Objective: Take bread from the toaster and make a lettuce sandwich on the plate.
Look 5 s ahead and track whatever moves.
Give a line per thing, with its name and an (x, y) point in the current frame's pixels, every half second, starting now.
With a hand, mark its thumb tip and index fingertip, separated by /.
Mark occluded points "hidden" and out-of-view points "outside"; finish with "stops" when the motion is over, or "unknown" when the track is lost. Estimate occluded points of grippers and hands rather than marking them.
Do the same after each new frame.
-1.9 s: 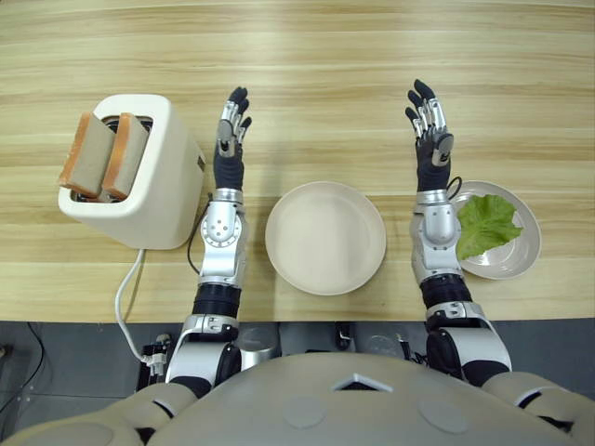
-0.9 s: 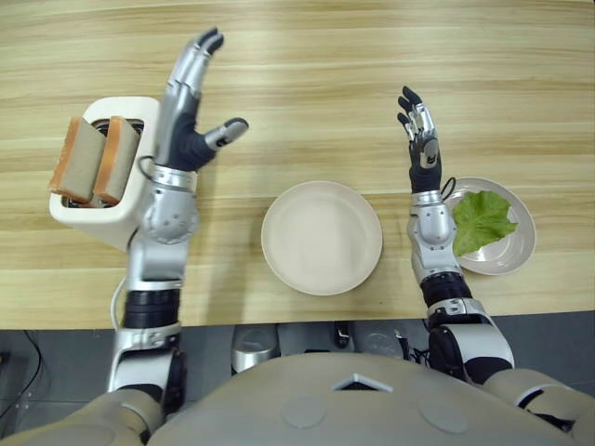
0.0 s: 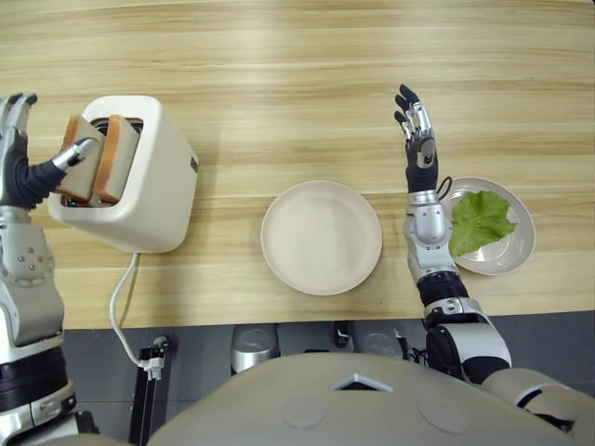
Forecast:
bread slice: (81, 164) (83, 164) (90, 162) (70, 123) (71, 64) (308, 158) (329, 226) (327, 243) (335, 239) stops
left robot hand: (97, 142)/(35, 97) (96, 156)/(41, 125) (98, 164)/(73, 145) (68, 119)/(47, 99) (59, 56)/(58, 31) (304, 144)/(297, 115) (329, 208)/(326, 188) (327, 228)/(327, 204) (328, 206)/(328, 175) (309, 185)/(309, 148) (304, 178)/(305, 141)
right robot hand: (428, 142)/(402, 85) (430, 142)/(403, 85) (430, 144)/(404, 87) (424, 142)/(400, 88) (424, 139)/(403, 80) (475, 111)/(464, 41) (562, 102)/(564, 22) (586, 112)/(593, 30) (580, 125)/(593, 43) (513, 216)/(535, 153) (496, 235)/(515, 182)

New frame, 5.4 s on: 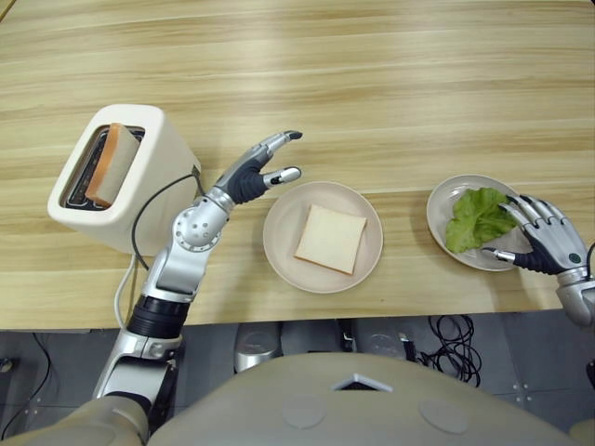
green lettuce leaf: (479, 218) (482, 218) (482, 214) (481, 213) (481, 214) (481, 213) (482, 213) (491, 224) (473, 213) (458, 193) (408, 195)
left robot hand: (300, 173)/(302, 135) (300, 176)/(301, 139) (303, 180)/(301, 143) (304, 181)/(303, 146) (305, 181)/(303, 148) (304, 183)/(301, 150) (303, 184)/(300, 151) (304, 185)/(301, 152) (304, 183)/(301, 152) (305, 181)/(300, 151) (295, 168)/(290, 137)
right robot hand: (482, 250)/(499, 205) (491, 241)/(500, 209) (495, 231)/(498, 211) (492, 217)/(493, 200) (491, 209)/(493, 191) (490, 223)/(506, 190) (487, 231)/(507, 198) (502, 227)/(505, 209) (496, 209)/(494, 195) (477, 185)/(475, 169) (432, 190)/(428, 173)

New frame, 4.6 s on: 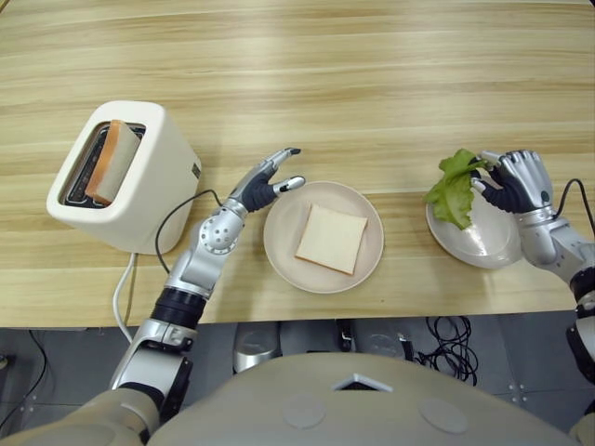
green lettuce leaf: (456, 189) (397, 196) (337, 203) (328, 230) (320, 237) (313, 240) stops
left robot hand: (305, 180)/(300, 151) (292, 165)/(287, 133) (279, 151)/(273, 116) (277, 152)/(272, 121) (278, 155)/(273, 125) (280, 158)/(274, 128) (280, 159)/(275, 130) (280, 160)/(275, 131) (281, 161)/(275, 132) (281, 163)/(276, 136) (282, 167)/(277, 141)
right robot hand: (473, 180)/(470, 164) (422, 193)/(417, 176) (371, 205)/(363, 188) (358, 223)/(349, 209) (363, 216)/(358, 203) (372, 202)/(373, 192) (364, 208)/(362, 194) (352, 219)/(346, 200) (340, 230)/(329, 206) (337, 229)/(328, 212) (338, 226)/(329, 213)

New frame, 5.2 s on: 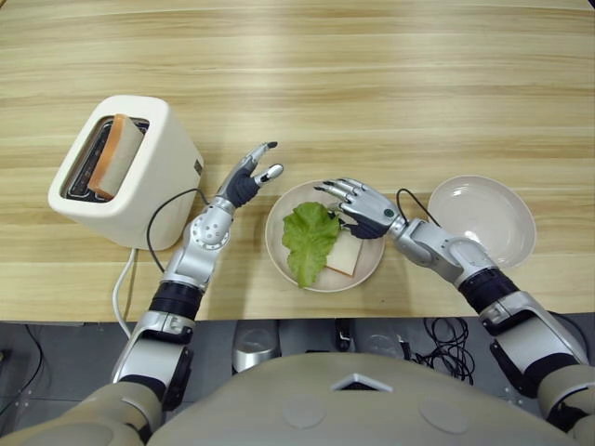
bread slice: (119, 163) (119, 163) (119, 163) (119, 163) (117, 163) (115, 163) (115, 163) (116, 162) (105, 141) (91, 115) (158, 86)
green lettuce leaf: (311, 241) (328, 234) stops
left robot hand: (283, 168)/(277, 144) (284, 170)/(278, 146) (284, 170)/(278, 146) (284, 171)/(278, 147) (280, 164)/(273, 130) (201, 134)/(159, 65) (143, 147)/(90, 94) (128, 167)/(95, 135) (108, 141)/(81, 116) (84, 104)/(59, 84) (146, 67)/(128, 44)
right robot hand: (340, 224)/(330, 212) (361, 224)/(355, 213) (369, 234)/(363, 222) (363, 242)/(351, 190) (372, 216)/(363, 158) (370, 209)/(364, 148) (370, 206)/(366, 147) (371, 206)/(367, 148) (371, 206)/(368, 148) (371, 206)/(368, 149) (386, 211)/(380, 135)

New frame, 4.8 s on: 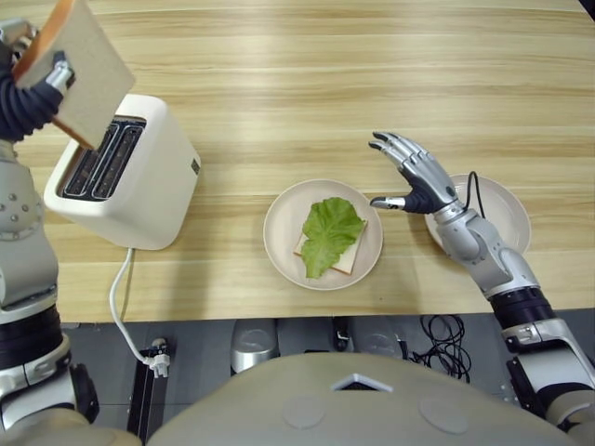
bread slice: (330, 239) (335, 238) (335, 238) (335, 239) (336, 239) (336, 242) (334, 246) (336, 247) (338, 248) (341, 249) (345, 240)
bread slice: (74, 71) (283, 110) (334, 180) (339, 213) (344, 226) (343, 228) (338, 232) (338, 235) (340, 238) (341, 240) (346, 227)
round beige plate: (323, 235) (327, 234) (327, 234) (329, 235) (329, 235) (329, 237) (328, 239) (331, 240) (334, 240) (338, 241) (341, 232)
left robot hand: (62, 59)/(35, 33) (271, 81)/(267, 59) (336, 145)/(337, 133) (346, 179)/(347, 170) (352, 195)/(354, 184) (352, 201)/(354, 189) (348, 209)/(349, 197) (349, 182)/(350, 171) (353, 148)/(351, 136) (356, 113)/(353, 101) (339, 131)/(339, 112)
right robot hand: (371, 203)/(369, 143) (409, 225)/(395, 122) (431, 288)/(385, 185) (409, 306)/(352, 217) (389, 311)/(331, 240) (375, 312)/(320, 250) (365, 316)/(312, 256) (364, 311)/(314, 255) (366, 303)/(319, 252) (367, 296)/(324, 250) (361, 270)/(341, 240)

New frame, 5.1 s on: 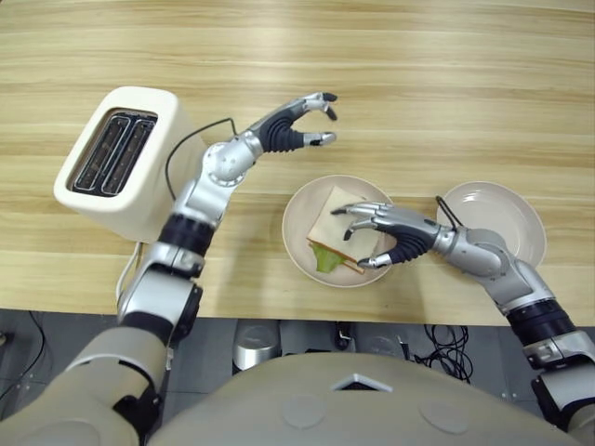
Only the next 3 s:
bread slice: (346, 238) (346, 238) (345, 239) (344, 233) (345, 206) (343, 161) (343, 147)
bread slice: (348, 224) (349, 227) (349, 230) (348, 225) (347, 198) (342, 151) (343, 136)
green lettuce leaf: (340, 232) (341, 234) (341, 235) (339, 230) (339, 203) (335, 157) (335, 143)
round beige plate: (342, 230) (342, 232) (342, 233) (340, 229) (341, 201) (337, 155) (338, 141)
left robot hand: (335, 138)/(336, 117) (310, 226)/(314, 214) (295, 300)/(301, 295) (312, 310)/(317, 304) (314, 274)/(320, 270) (320, 220)/(324, 215) (319, 196)/(319, 180)
right robot hand: (359, 264)/(345, 238) (385, 287)/(375, 273) (404, 305)/(396, 301) (394, 303)/(384, 298) (377, 272)/(370, 269) (361, 217)/(355, 214) (353, 190)/(348, 168)

